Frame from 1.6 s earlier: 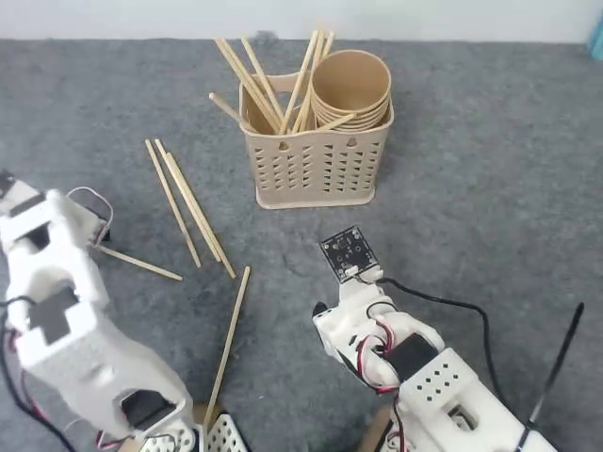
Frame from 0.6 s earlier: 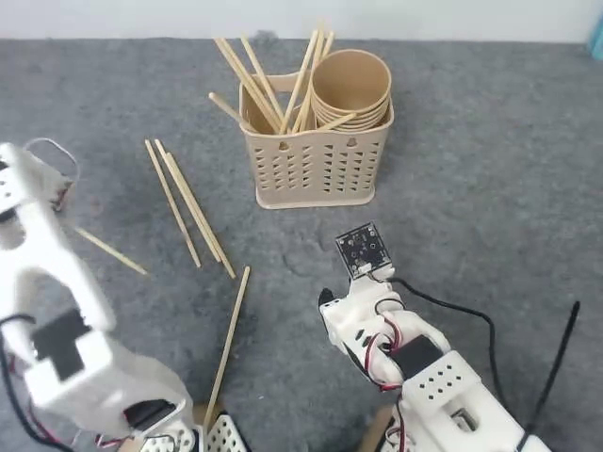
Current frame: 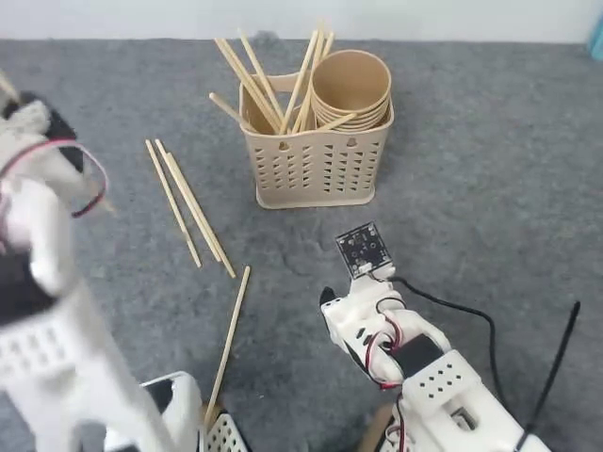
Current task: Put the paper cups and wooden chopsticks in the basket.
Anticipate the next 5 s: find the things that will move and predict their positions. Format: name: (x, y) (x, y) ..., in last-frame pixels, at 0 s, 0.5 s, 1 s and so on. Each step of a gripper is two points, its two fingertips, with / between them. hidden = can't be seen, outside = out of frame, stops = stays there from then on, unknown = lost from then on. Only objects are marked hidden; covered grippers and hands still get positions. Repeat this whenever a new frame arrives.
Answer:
wooden chopstick: (55, 140) (151, 95) (236, 60) (274, 75) (302, 93) stops
wooden chopstick: (173, 203) (173, 203) (173, 203) hidden hidden (173, 203) (173, 203) (173, 203) (168, 208) (166, 223) (171, 237)
left gripper: (19, 100)/(27, 94) (125, 44)/(134, 42) (215, 0)/(225, 0) (237, 9)/(262, 9) (206, 41)/(253, 36) (113, 85)/(155, 66) (124, 153)/(163, 132) (139, 186)/(173, 168) (146, 187)/(163, 178) (151, 192)/(159, 189) (157, 204)/(165, 201)
right gripper: (322, 292)/(327, 287) (328, 284)/(333, 279) (333, 278)/(337, 273) (333, 278)/(337, 273) (333, 278)/(337, 273) (333, 278)/(337, 273) (333, 278)/(337, 273) (333, 278)/(337, 273) (333, 277)/(338, 273) (334, 278)/(339, 274) (325, 293)/(331, 288)

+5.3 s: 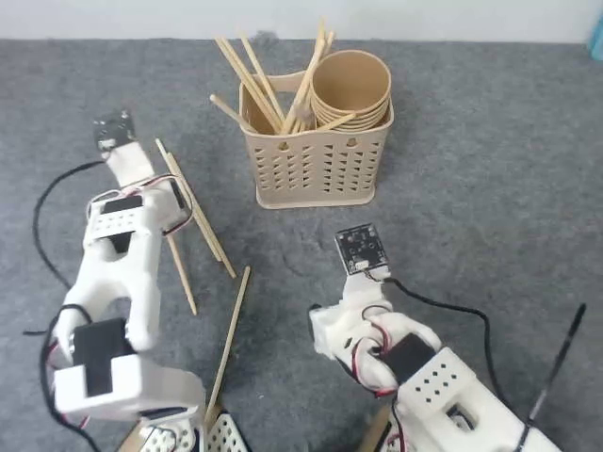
wooden chopstick: (302, 94) (302, 94) (302, 94) (302, 94) (302, 94) (302, 94) (302, 94) (302, 94) (300, 81) (301, 86) (302, 94)
wooden chopstick: (170, 236) (162, 228) (156, 220) (145, 221) (145, 221) (145, 220) (145, 216) stops
wooden chopstick: (227, 347) (227, 347) (227, 347) (227, 347) (227, 347) (227, 347) (227, 347) (238, 348) (308, 342) (337, 313) (348, 267)
left gripper: (155, 203)/(163, 200) (143, 200)/(150, 196) (135, 196)/(141, 191) (122, 202)/(129, 196) (122, 201)/(129, 195) (122, 201)/(129, 195) (122, 197)/(129, 191) stops
right gripper: (310, 311)/(318, 305) (263, 302)/(284, 302) (232, 296)/(266, 299) (233, 298)/(268, 302) (230, 309)/(261, 312) (229, 314)/(252, 316) (230, 315)/(242, 317) (251, 300)/(259, 302) (311, 276)/(320, 277) (340, 260)/(349, 262) (353, 232)/(362, 234)

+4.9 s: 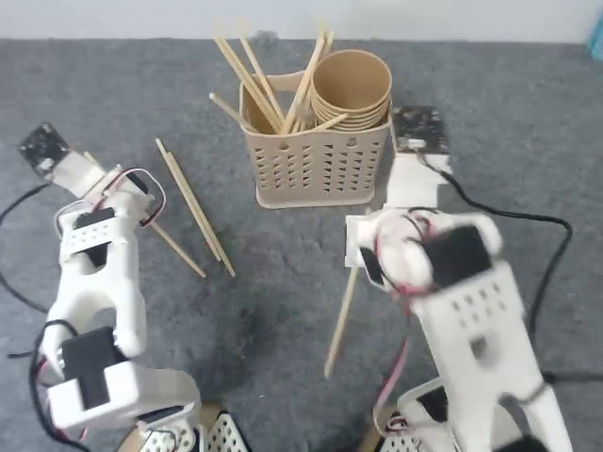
wooden chopstick: (145, 215) (149, 211) (152, 207) (154, 205) (154, 205) (154, 206) (155, 205) (165, 186) (195, 158) (225, 129) (249, 106)
wooden chopstick: (351, 284) (338, 196) (326, 108) (312, 69) (300, 97) stops
left gripper: (122, 196)/(129, 190) (124, 188)/(131, 183) (125, 180)/(133, 175) (126, 175)/(134, 170) (126, 175)/(134, 170) (126, 176)/(134, 171) (128, 175)/(136, 170) (140, 153)/(153, 148) (170, 98)/(206, 95) (201, 44)/(258, 42) (214, 13)/(285, 11)
right gripper: (354, 250)/(363, 252) (350, 160)/(359, 163) (346, 70)/(356, 73) (336, 33)/(349, 36) (331, 70)/(360, 74) (375, 106)/(447, 119) (404, 217)/(425, 215) (392, 245)/(398, 243) (392, 238)/(398, 236) (392, 231)/(398, 229) (392, 225)/(398, 223)

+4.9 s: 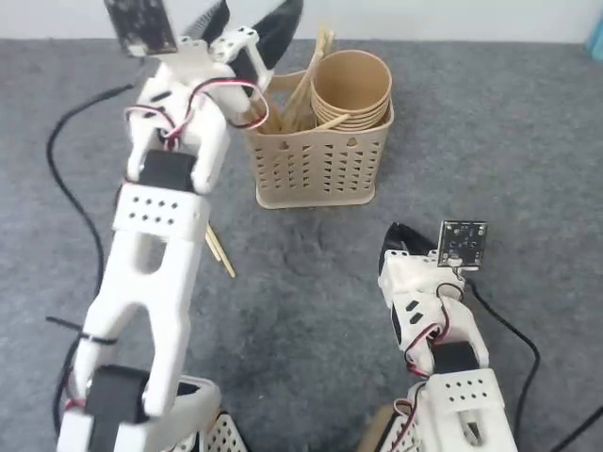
wooden chopstick: (188, 200) (188, 200) (188, 200) (190, 199) (199, 197) (193, 199) (203, 210) (193, 193) (189, 188) stops
wooden chopstick: (202, 215) (202, 215) (202, 215) (203, 214) (209, 212) (207, 213) (222, 214) (227, 213) stops
left gripper: (225, 0)/(301, 0) (169, 64)/(225, 56) (113, 128)/(149, 113) (131, 163)/(160, 146) (154, 155)/(190, 135) (165, 156)/(185, 145) (171, 156)/(184, 149) (119, 97)/(127, 92) (63, 61)/(71, 56) (49, 44)/(58, 40) (107, 28)/(116, 25)

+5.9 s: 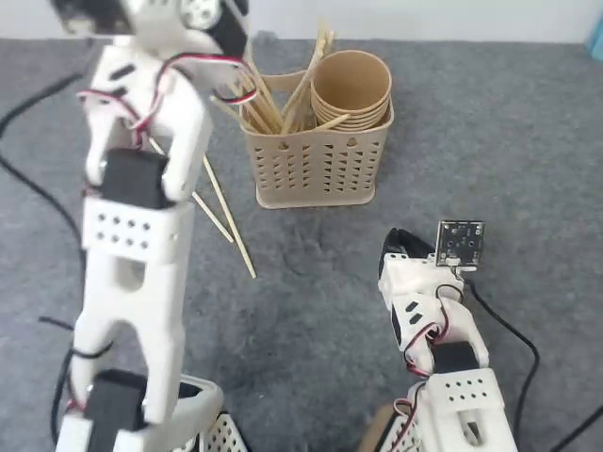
wooden chopstick: (189, 188) (189, 188) (189, 188) (189, 188) (189, 188) (189, 188) (185, 193) (180, 198) (180, 214) (190, 246) (161, 203)
left gripper: (211, 0)/(220, 0) (260, 0)/(269, 0) (247, 10)/(261, 9) (140, 69)/(167, 59) (142, 139)/(171, 126) (147, 158)/(175, 142) (152, 164)/(171, 153) (156, 171)/(167, 164) (165, 194)/(172, 190) (174, 220)/(182, 216) (147, 168)/(156, 164)

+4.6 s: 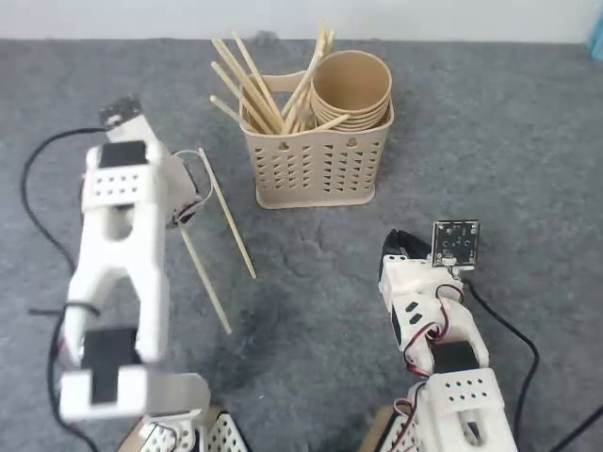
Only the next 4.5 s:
wooden chopstick: (192, 253) (154, 190) (185, 98) (251, 57) (291, 78) (303, 95) stops
left gripper: (175, 225)/(184, 220) (139, 153)/(149, 150) (165, 37)/(175, 35) (232, 3)/(243, 2) (264, 4)/(308, 10) (209, 39)/(279, 40) (115, 92)/(190, 79) (111, 212)/(145, 202) (147, 229)/(172, 219) (119, 222)/(139, 216)
right gripper: (393, 231)/(399, 231) (393, 231)/(399, 231) (393, 231)/(399, 231) (393, 231)/(399, 231) (393, 231)/(399, 231) (393, 231)/(399, 231) (393, 231)/(399, 231) (393, 231)/(399, 231) (361, 267)/(366, 262) (282, 266)/(286, 260)

